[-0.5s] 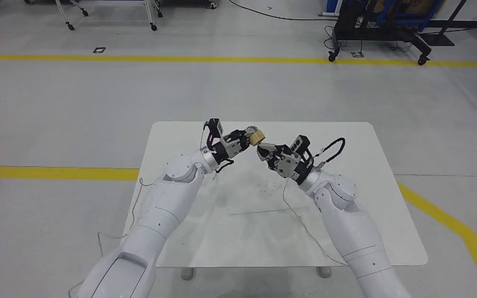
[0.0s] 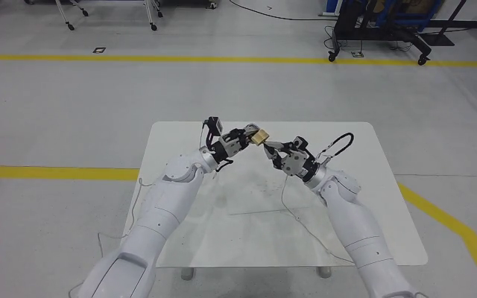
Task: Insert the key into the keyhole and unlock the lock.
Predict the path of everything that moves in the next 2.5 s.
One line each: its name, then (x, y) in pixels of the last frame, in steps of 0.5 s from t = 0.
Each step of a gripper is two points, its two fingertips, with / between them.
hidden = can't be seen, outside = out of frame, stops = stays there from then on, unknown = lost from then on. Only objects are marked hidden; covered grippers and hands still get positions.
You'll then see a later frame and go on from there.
brass padlock: (258, 136) (254, 137) (256, 162) (258, 187) (258, 192) (257, 192)
small silver key: (265, 143) (259, 148) (261, 172) (263, 196) (263, 201) (263, 201)
robot's left gripper: (257, 127)/(257, 126) (256, 127)/(256, 127) (262, 161)/(263, 161) (258, 186)/(259, 186) (242, 161)/(269, 158) (184, 119)/(218, 120)
robot's right gripper: (264, 141)/(264, 141) (272, 136)/(262, 150) (333, 120)/(299, 148) (334, 120)/(299, 148) (337, 119)/(301, 146) (405, 99)/(353, 120)

